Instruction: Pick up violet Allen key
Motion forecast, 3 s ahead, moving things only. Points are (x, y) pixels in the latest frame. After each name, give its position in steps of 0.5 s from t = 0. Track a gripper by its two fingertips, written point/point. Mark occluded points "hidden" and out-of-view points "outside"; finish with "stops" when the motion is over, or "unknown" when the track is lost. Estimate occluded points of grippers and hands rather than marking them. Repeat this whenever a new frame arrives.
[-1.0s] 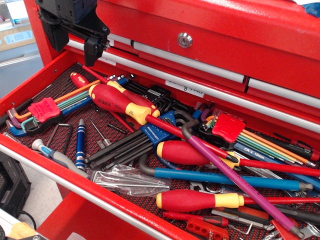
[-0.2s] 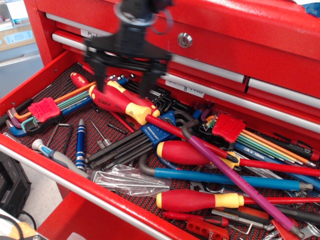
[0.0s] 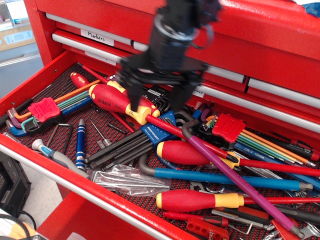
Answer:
violet Allen key: (238, 179) (238, 179) (238, 179) (238, 186) (238, 194) (212, 184) (198, 131)
red and yellow screwdriver: (213, 200) (213, 200) (213, 200) (212, 202) (212, 205) (203, 207) (203, 207)
black robot gripper: (134, 111)/(175, 111) (178, 145)/(215, 139) (198, 175)/(234, 165) (203, 191)/(234, 180) (205, 196)/(229, 186) (196, 177)/(212, 173) (186, 119)/(202, 118)

